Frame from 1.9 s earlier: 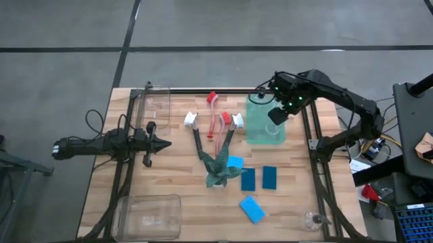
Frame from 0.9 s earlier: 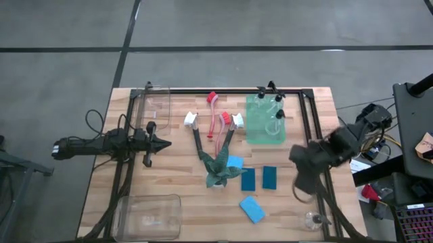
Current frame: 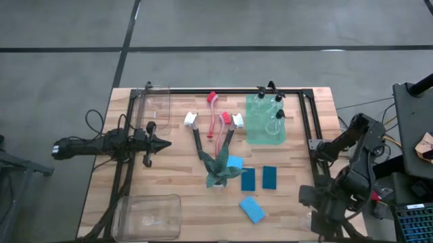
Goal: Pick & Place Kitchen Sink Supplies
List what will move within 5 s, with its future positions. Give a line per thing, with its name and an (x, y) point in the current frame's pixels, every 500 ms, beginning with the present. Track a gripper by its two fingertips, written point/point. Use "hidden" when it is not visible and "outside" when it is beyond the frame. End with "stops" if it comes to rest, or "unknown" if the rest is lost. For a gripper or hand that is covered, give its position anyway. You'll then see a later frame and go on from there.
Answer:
clear pump dispenser bottle: (315, 220) (315, 220) (315, 220) (315, 220) (315, 220) (310, 210) (298, 193) (273, 161) (270, 142) (264, 137) (257, 124)
robot's right gripper: (314, 219)/(316, 207) (322, 222)/(324, 210) (321, 226)/(323, 214) (320, 225)/(322, 216) (321, 223)/(322, 218) (323, 212)/(324, 207) (305, 193)/(306, 189) (279, 159)/(281, 156) (272, 128)/(275, 126) (270, 125)/(272, 124) (260, 109)/(263, 107)

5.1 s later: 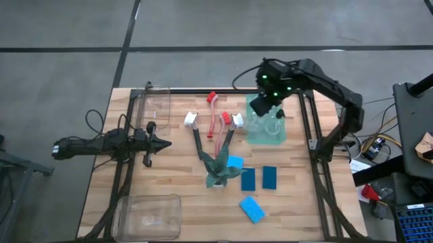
robot's right gripper: (260, 109)/(263, 107) (258, 110)/(261, 108) (257, 111)/(260, 109) (256, 110)/(259, 107) (256, 111)/(260, 108) (256, 109)/(261, 103) (253, 106)/(258, 100) (251, 133)/(255, 126) (261, 169)/(264, 162) (269, 187)/(271, 181) (271, 193)/(272, 186)

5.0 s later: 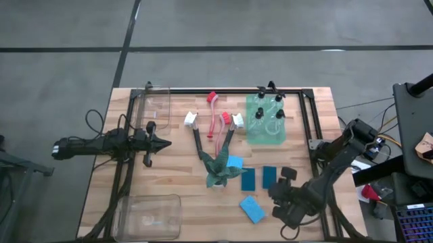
blue sponge with dark scouring side: (269, 178) (269, 178) (269, 178) (269, 179) (268, 180) (260, 190) (250, 200) (241, 207) (233, 207) (229, 202) (224, 195)
robot's left gripper: (171, 144)/(171, 144) (170, 141)/(170, 141) (167, 146)/(167, 146) (167, 146)/(167, 146) (165, 144)/(165, 144) (157, 145)/(157, 145) (166, 138)/(163, 147) (189, 156)/(186, 165) (209, 172)/(206, 182) (220, 180)/(216, 189) (218, 179)/(215, 189)
robot's right gripper: (271, 193)/(272, 186) (271, 192)/(274, 182) (269, 192)/(271, 183) (269, 190)/(270, 183) (269, 188)/(269, 188) (261, 198)/(261, 197) (256, 210)/(256, 209) (252, 216)/(252, 216) (247, 216)/(247, 216) (242, 210)/(242, 210) (237, 202)/(237, 202)

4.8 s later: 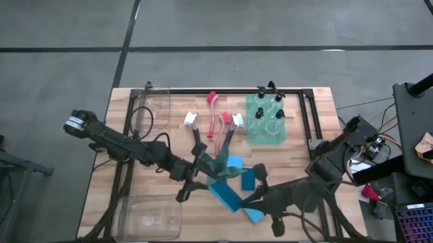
blue sponge with dark scouring side: (225, 196) (223, 193) (217, 191) (198, 195) (171, 207) (156, 215) stops
robot's left gripper: (218, 179)/(215, 189) (218, 181)/(215, 188) (214, 184)/(213, 185) (188, 186)/(187, 187) (162, 203)/(162, 204) (148, 212)/(148, 213) (152, 219)/(153, 220) (151, 215)/(154, 221) (150, 218)/(152, 225) (168, 203)/(168, 212) (182, 179)/(184, 191)
robot's right gripper: (239, 205)/(239, 205) (236, 200)/(236, 200) (237, 202)/(235, 196) (242, 206)/(239, 197) (243, 203)/(241, 197) (247, 200)/(246, 196) (249, 200)/(249, 197) (252, 200)/(252, 196) (257, 199)/(257, 195) (258, 204)/(258, 199) (261, 208)/(262, 205)

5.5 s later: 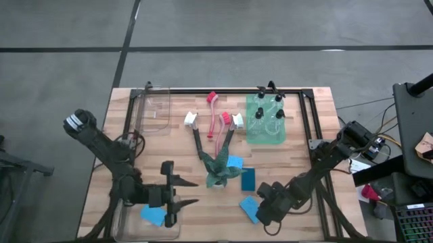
light blue sponge: (252, 209) (252, 209) (252, 210) (251, 212) (243, 208) (236, 196) (232, 190) (228, 186) (224, 184) (222, 186) (208, 193)
robot's left gripper: (198, 186)/(198, 200) (200, 189)/(200, 203) (200, 189)/(200, 203) (202, 189)/(202, 203) (205, 192)/(204, 205) (210, 188)/(209, 202) (216, 183)/(218, 195) (219, 181)/(220, 194) (220, 179)/(222, 190) (221, 186)/(221, 187) (208, 189)/(208, 190)
robot's right gripper: (259, 209)/(260, 206) (257, 211)/(261, 205) (257, 210)/(259, 207) (258, 210)/(258, 210) (248, 208)/(248, 208) (242, 194)/(242, 194) (238, 184)/(238, 184) (236, 179)/(236, 179) (234, 180)/(234, 180) (233, 183)/(233, 183) (233, 189)/(236, 185)

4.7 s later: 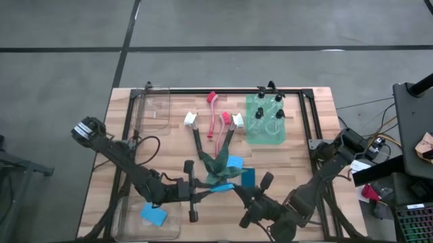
light blue sponge: (222, 188) (198, 197) (164, 213) (152, 219) (152, 219) (152, 214) stops
robot's left gripper: (218, 187)/(218, 188) (196, 194)/(196, 195) (164, 209)/(164, 210) (153, 218)/(153, 219) (154, 215)/(155, 219) (151, 213)/(152, 221) (175, 199)/(173, 208) (196, 191)/(195, 203) (202, 196)/(202, 208) stops
robot's right gripper: (233, 186)/(234, 185) (233, 190)/(236, 183) (234, 189)/(237, 183) (235, 189)/(238, 183) (235, 188)/(238, 183) (240, 194)/(242, 189) (247, 202)/(248, 196) (250, 207)/(251, 203) (254, 205)/(254, 199) (252, 193)/(253, 184) (250, 191)/(251, 184)

